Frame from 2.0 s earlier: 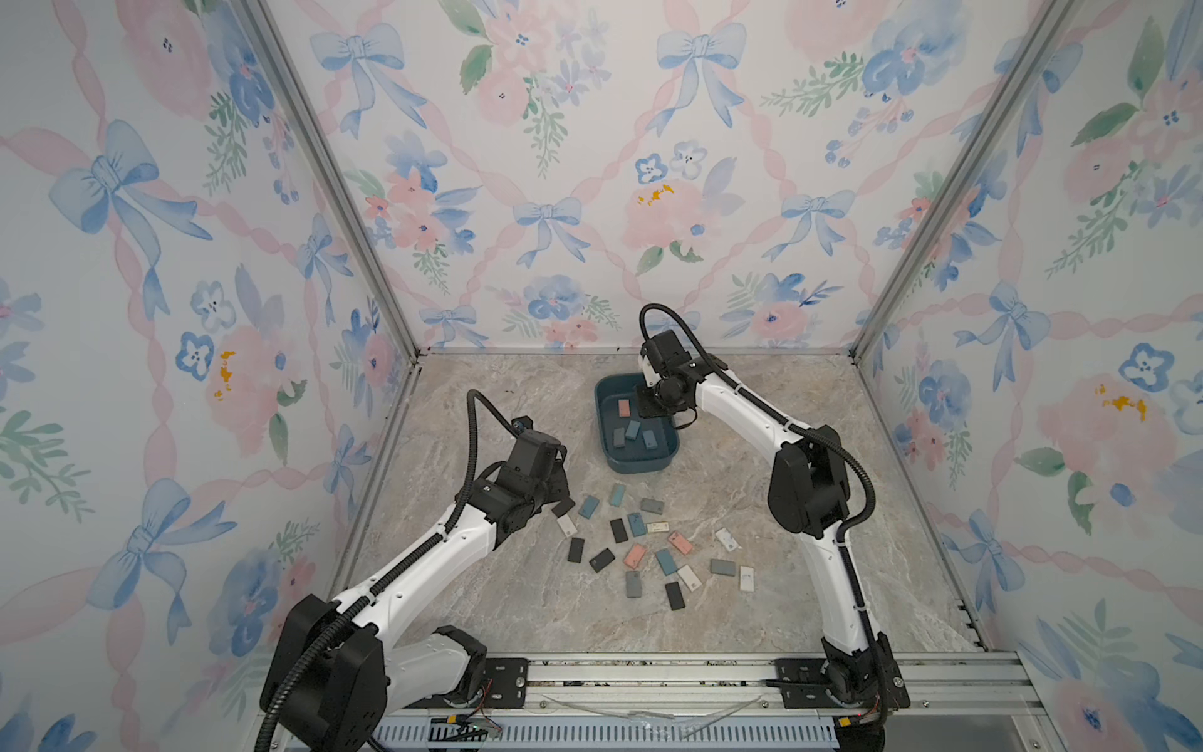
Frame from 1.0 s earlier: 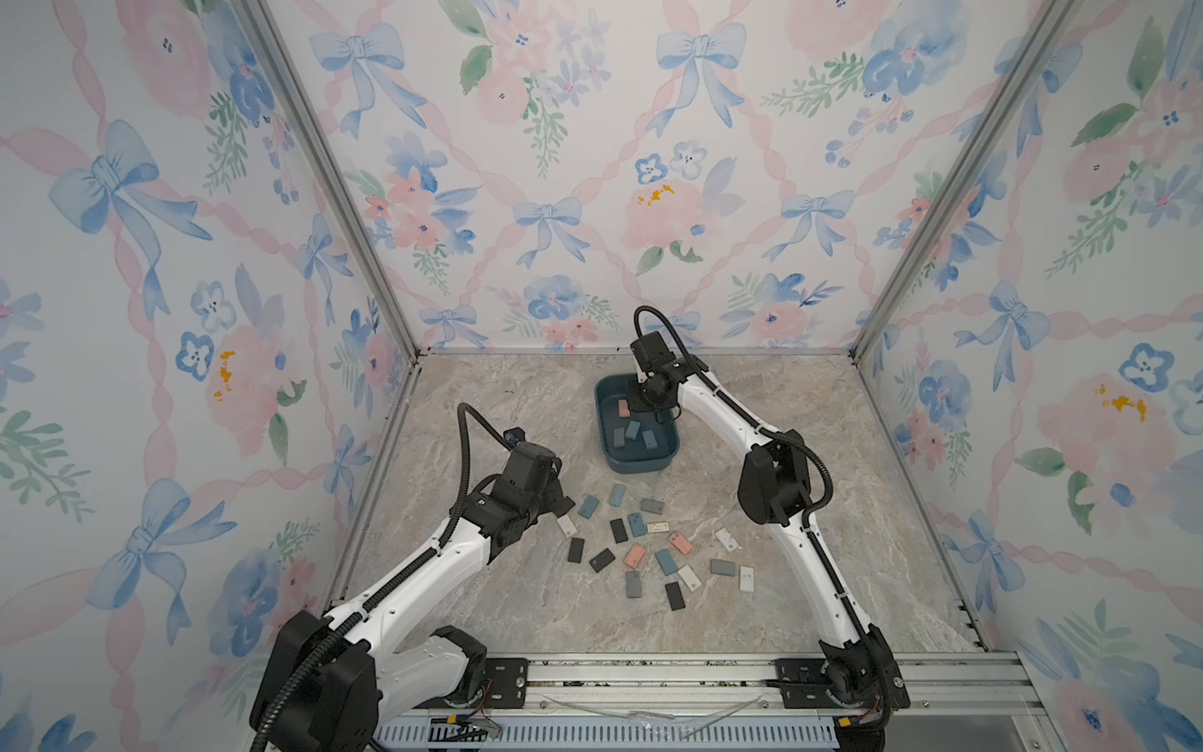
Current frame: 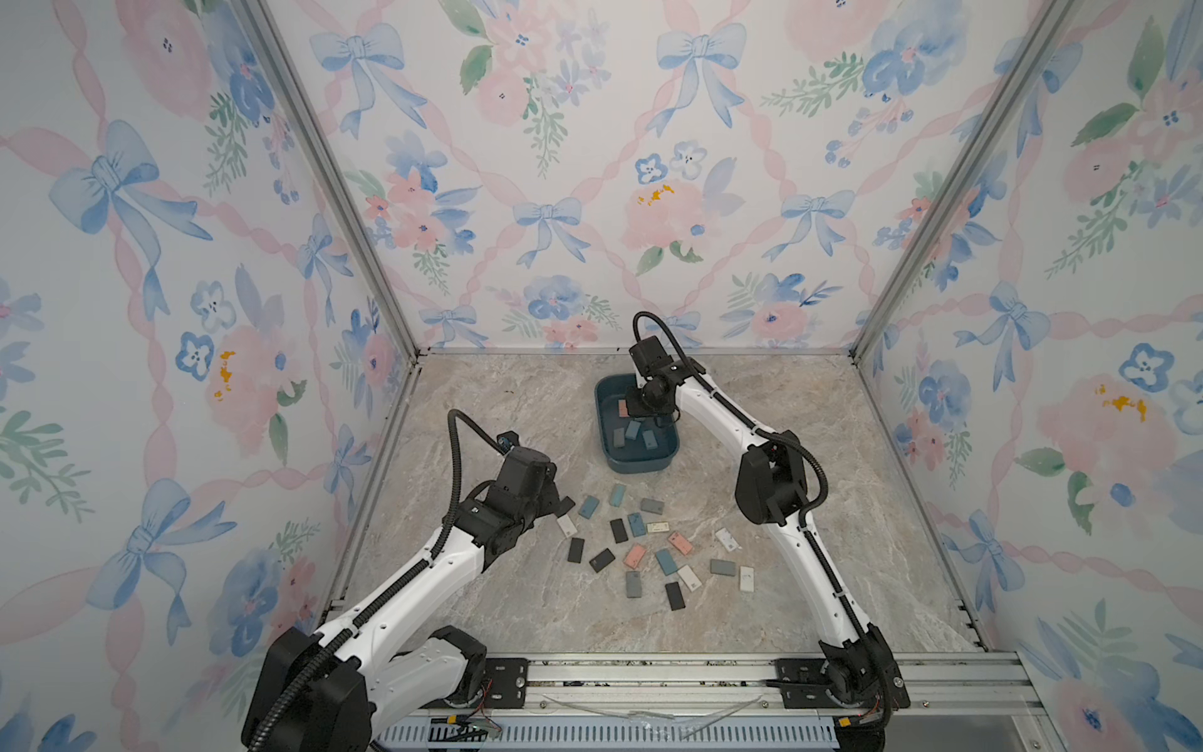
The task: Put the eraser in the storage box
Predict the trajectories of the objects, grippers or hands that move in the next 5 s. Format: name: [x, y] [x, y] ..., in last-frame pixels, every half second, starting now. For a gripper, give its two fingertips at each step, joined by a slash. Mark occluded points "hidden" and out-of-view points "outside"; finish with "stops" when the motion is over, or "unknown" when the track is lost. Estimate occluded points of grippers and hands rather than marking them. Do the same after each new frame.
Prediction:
robot's left gripper: [531, 491]/[552, 484] [539, 498]/[564, 493] [552, 488]/[577, 490] [550, 507]/[574, 512] [555, 506]/[569, 509] [557, 506]/[565, 508] [559, 494]/[566, 495] [571, 435]/[581, 435] [617, 400]/[626, 401] [624, 414]/[632, 414] [626, 416]/[634, 416]
robot's right gripper: [628, 410]/[643, 409] [625, 377]/[642, 375] [642, 396]/[661, 393] [658, 392]/[677, 391] [658, 394]/[677, 393] [657, 394]/[677, 393] [662, 395]/[681, 394] [670, 401]/[689, 401] [685, 401]/[704, 402] [692, 402]/[711, 404] [695, 402]/[713, 404]

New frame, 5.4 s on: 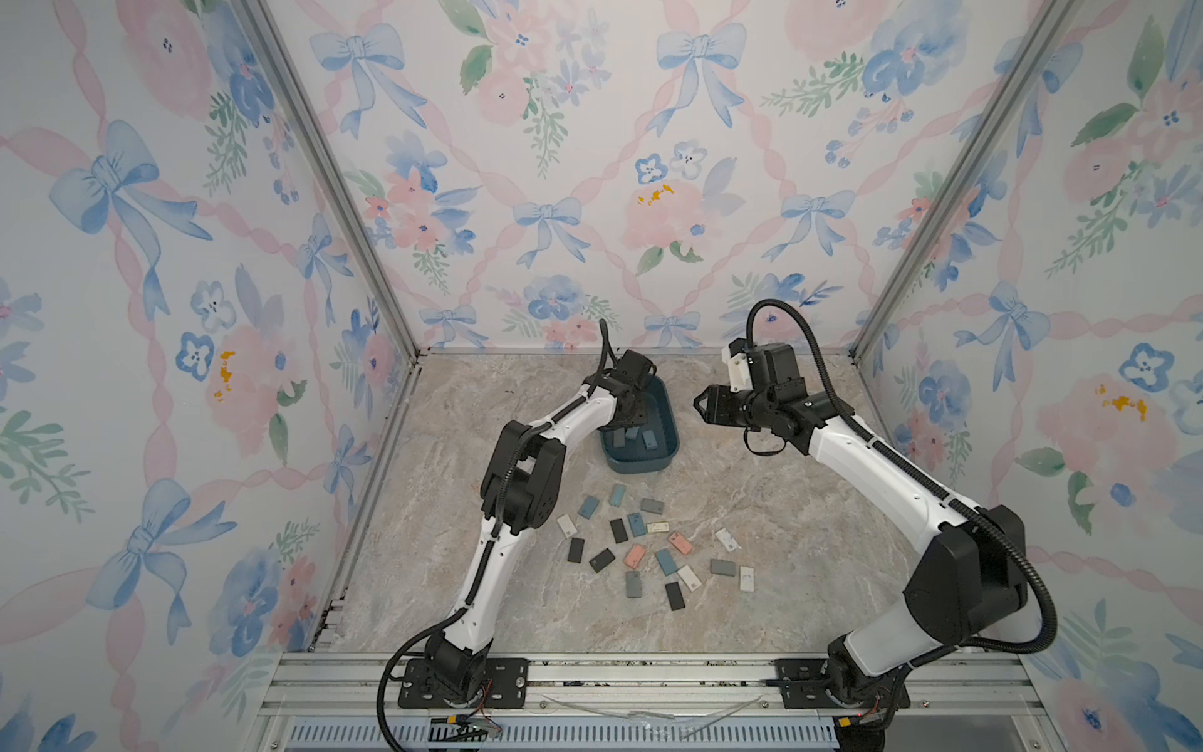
robot's left gripper: [621, 417]/[636, 416] [623, 413]/[640, 412] [636, 368]/[654, 368] [616, 400]/[635, 401] [601, 408]/[620, 410] [597, 409]/[617, 410] [597, 409]/[617, 410] [596, 410]/[616, 411] [595, 409]/[615, 411] [590, 416]/[610, 417] [576, 420]/[596, 421]
robot's right gripper: [695, 402]/[714, 404] [698, 401]/[718, 402] [710, 429]/[733, 430] [716, 495]/[744, 495] [711, 537]/[743, 534] [715, 545]/[743, 543] [716, 545]/[740, 543] [721, 544]/[736, 543] [723, 543]/[733, 542] [709, 508]/[718, 507] [669, 444]/[678, 443]

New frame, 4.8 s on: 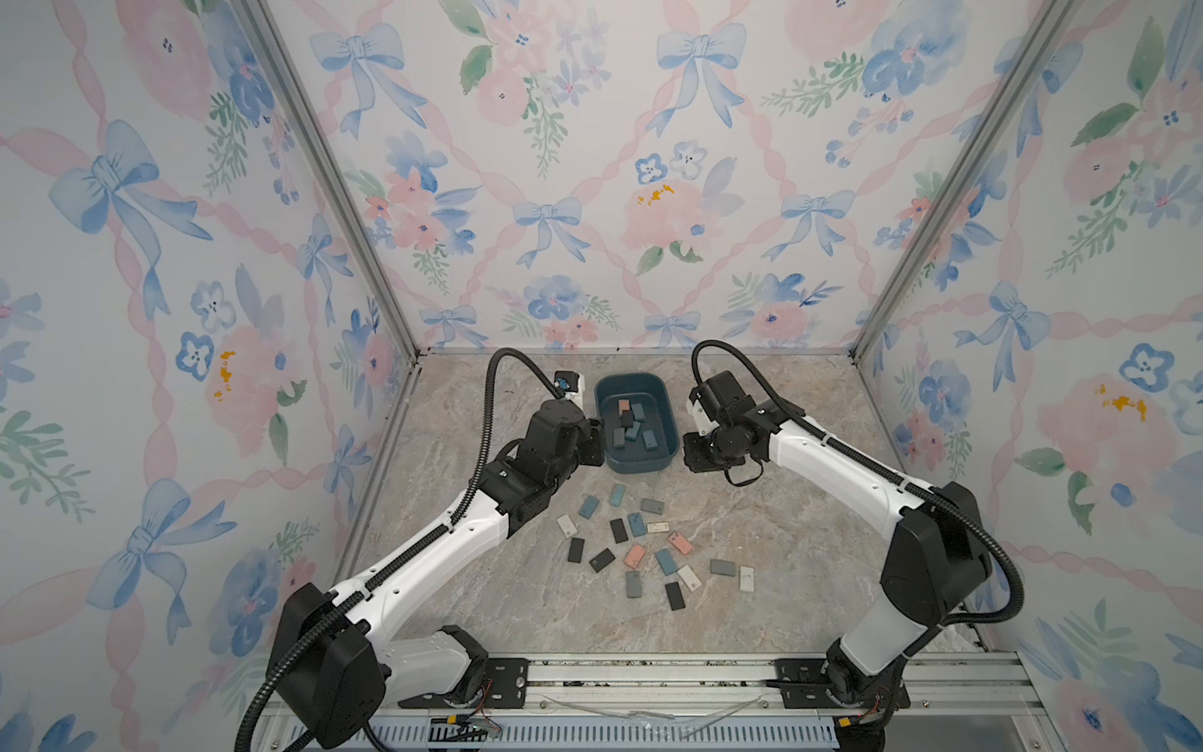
robot's left gripper: [583, 420]/[603, 421] [567, 421]/[587, 422] [568, 422]/[587, 422] [568, 423]/[587, 423] [568, 424]/[587, 424] [565, 429]/[585, 429] [558, 448]/[579, 446] [558, 484]/[580, 478] [555, 522]/[579, 512] [552, 533]/[577, 522] [551, 536]/[576, 525]
robot's right gripper: [686, 463]/[695, 462] [648, 422]/[656, 421] [639, 419]/[647, 418] [641, 420]/[650, 419] [640, 422]/[651, 421] [638, 422]/[652, 421] [645, 398]/[660, 396] [669, 407]/[686, 405] [686, 412]/[703, 412] stops

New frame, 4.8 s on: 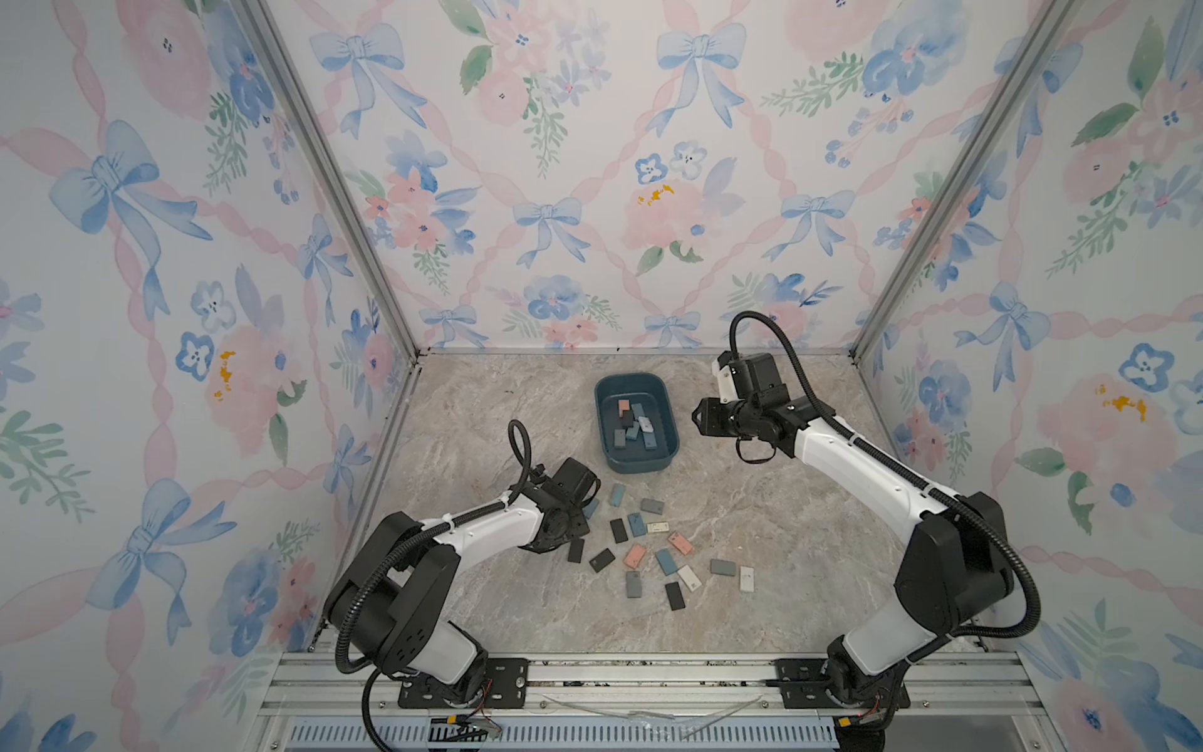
robot's left gripper: [551, 538]/[576, 526] [553, 534]/[575, 524] [561, 531]/[571, 527] [563, 529]/[575, 524] [565, 528]/[573, 525] [567, 514]/[576, 511] [597, 434]/[606, 432] [618, 410]/[625, 409] [621, 416]/[628, 414] [617, 415]/[632, 412] [624, 409]/[641, 406]

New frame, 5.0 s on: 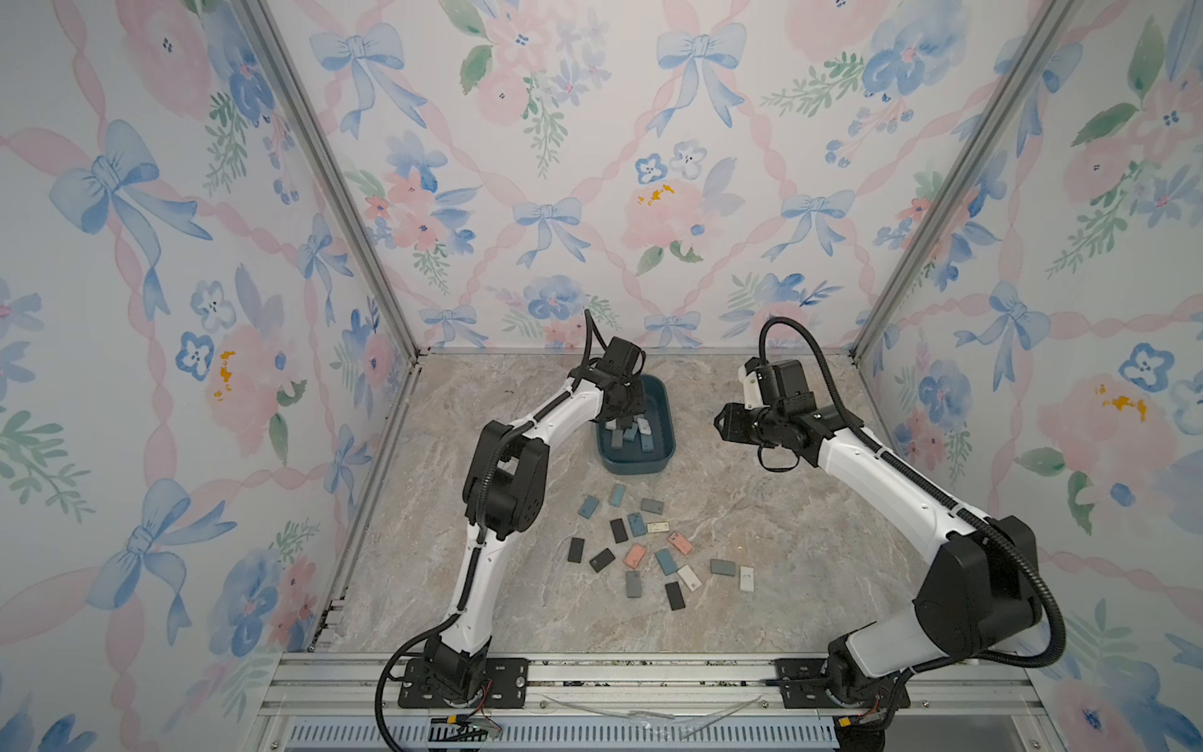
robot's left gripper: [625, 408]/[642, 405] [628, 380]/[646, 378] [616, 405]/[635, 404] [611, 415]/[629, 414] [611, 418]/[629, 417] [611, 419]/[629, 418] [610, 421]/[628, 420] [608, 423]/[626, 422] [600, 439]/[618, 438] [576, 440]/[594, 437] [567, 447]/[585, 443]
robot's right gripper: [715, 422]/[732, 424] [717, 462]/[735, 464] [734, 531]/[756, 533] [743, 568]/[765, 573] [742, 576]/[764, 581] [738, 578]/[760, 583] [741, 579]/[754, 581] [740, 572]/[752, 574] [723, 504]/[734, 505] [663, 440]/[673, 440] [639, 430]/[647, 429]

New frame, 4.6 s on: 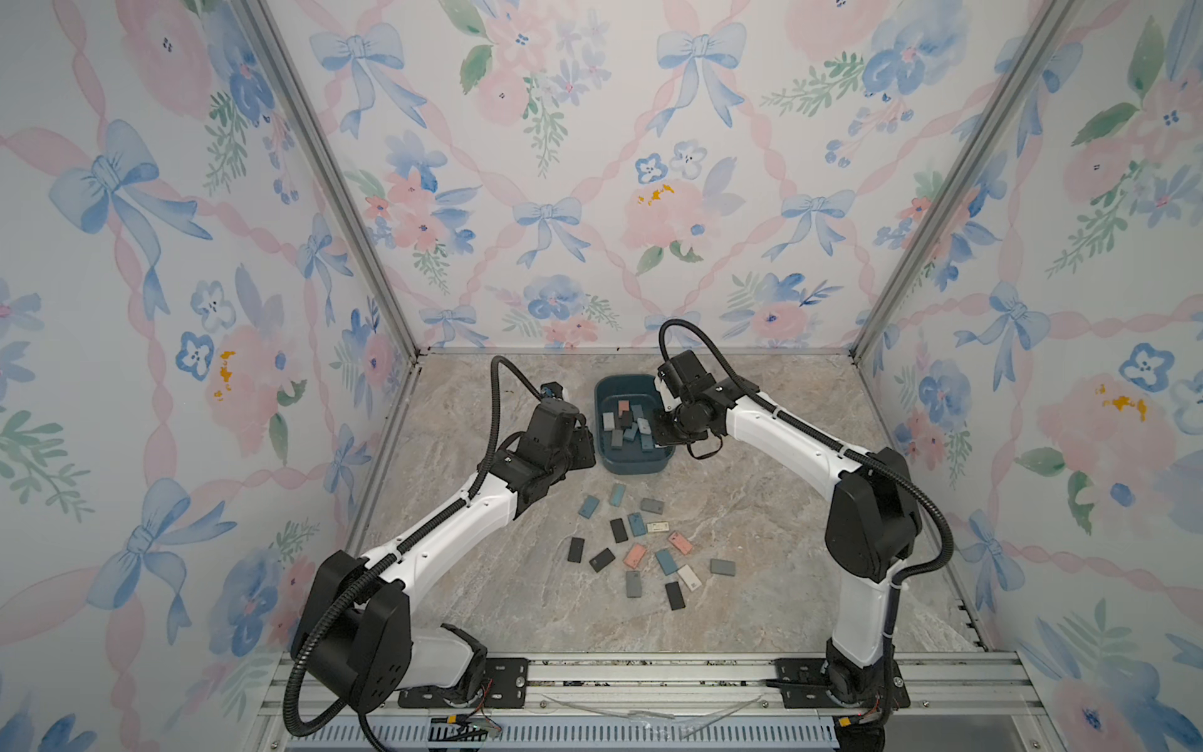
robot's left gripper: [574, 442]/[592, 439] [566, 447]/[584, 443] [564, 450]/[582, 446] [563, 451]/[581, 447] [557, 461]/[575, 457] [563, 483]/[582, 481] [567, 512]/[588, 511] [564, 547]/[588, 548] [559, 556]/[584, 557] stops
robot's right gripper: [655, 435]/[664, 434] [637, 431]/[646, 430] [632, 440]/[644, 439] [630, 440]/[645, 437] [635, 419]/[652, 417] [646, 429]/[664, 427] [658, 432]/[675, 431] stops

